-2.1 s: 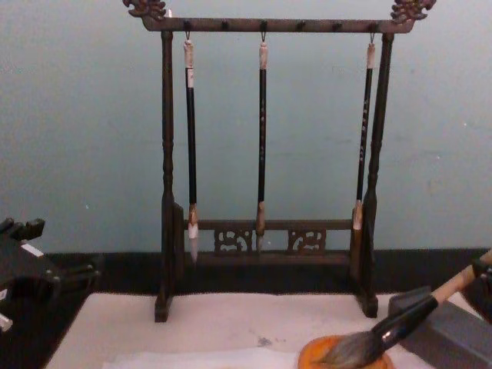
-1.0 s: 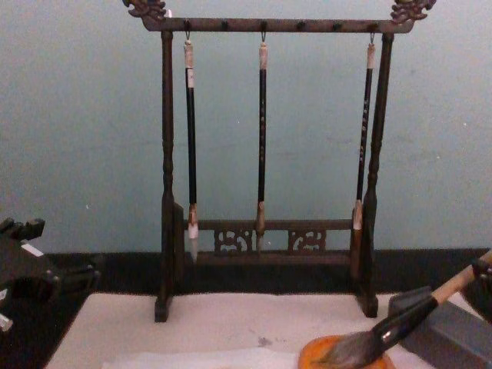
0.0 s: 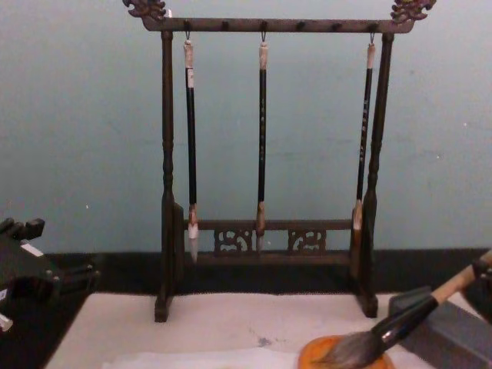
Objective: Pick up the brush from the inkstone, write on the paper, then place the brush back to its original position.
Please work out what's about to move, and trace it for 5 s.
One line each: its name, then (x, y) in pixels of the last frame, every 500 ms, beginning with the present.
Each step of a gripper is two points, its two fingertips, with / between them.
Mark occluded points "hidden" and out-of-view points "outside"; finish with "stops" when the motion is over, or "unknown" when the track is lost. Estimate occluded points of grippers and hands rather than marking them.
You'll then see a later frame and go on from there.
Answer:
right gripper: (476, 267)/(490, 280) (476, 267)/(490, 280) (480, 262)/(490, 277) (482, 257)/(490, 274) (484, 251)/(490, 271) (464, 244)/(490, 266) (455, 231)/(490, 254) (453, 235)/(490, 259) (450, 239)/(490, 265) (450, 244)/(490, 268) (456, 253)/(484, 266)

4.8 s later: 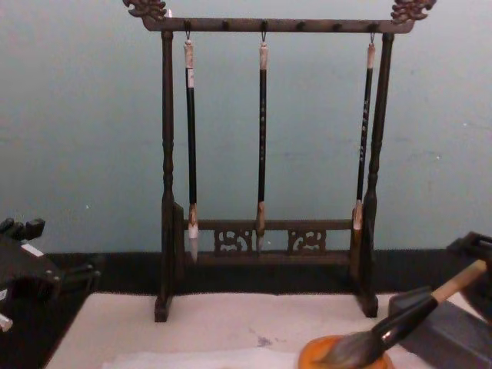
large calligraphy brush with wooden handle: (424, 304) (423, 303) (423, 302) (418, 275) (411, 225) (398, 209) (393, 235) (395, 273) (380, 318) (371, 350) (367, 365)
right gripper: (452, 248)/(490, 268) (463, 260)/(474, 264) (463, 259)/(474, 263) (460, 230)/(472, 235) (453, 169)/(465, 174) (433, 135)/(438, 138) (417, 144)/(421, 148) (414, 171)/(414, 177) (399, 214)/(397, 220) (389, 245)/(385, 251) (384, 261)/(379, 267)

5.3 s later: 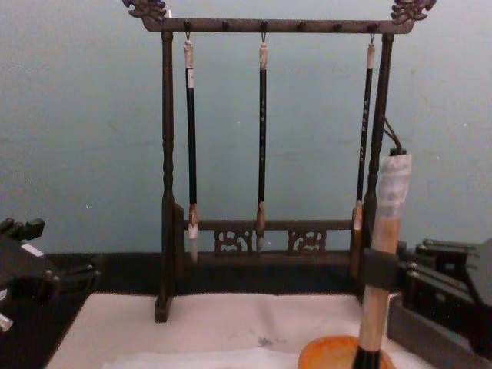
large calligraphy brush with wooden handle: (365, 367) (391, 367) (419, 367) (441, 367) (456, 361) (450, 314) (418, 232) (425, 196) (427, 240) (425, 271) (427, 287)
right gripper: (383, 264)/(377, 271) (408, 272)/(404, 279) (435, 274)/(431, 281) (456, 274)/(452, 280) (473, 264)/(469, 271) (469, 218)/(466, 224) (445, 142)/(444, 148) (467, 121)/(470, 126) (470, 180)/(477, 185) (469, 221)/(478, 225) (471, 241)/(480, 245)

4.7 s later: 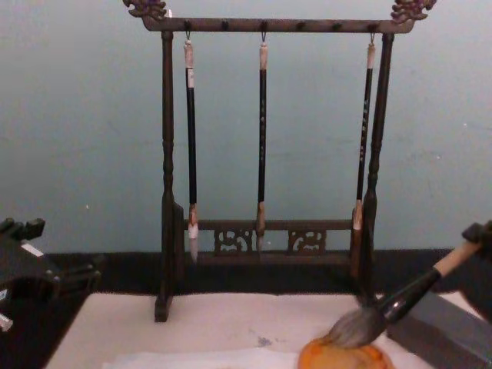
large calligraphy brush with wooden handle: (426, 281) (428, 291) (426, 297) (424, 301) (425, 303) (426, 307) stops
right gripper: (469, 233)/(478, 237) (472, 246)/(481, 250) (470, 254)/(480, 258) (467, 258)/(478, 262) (465, 258)/(481, 264) (457, 244)/(490, 268) (454, 237)/(490, 261) outside outside (466, 237)/(476, 252) (454, 256)/(460, 274)

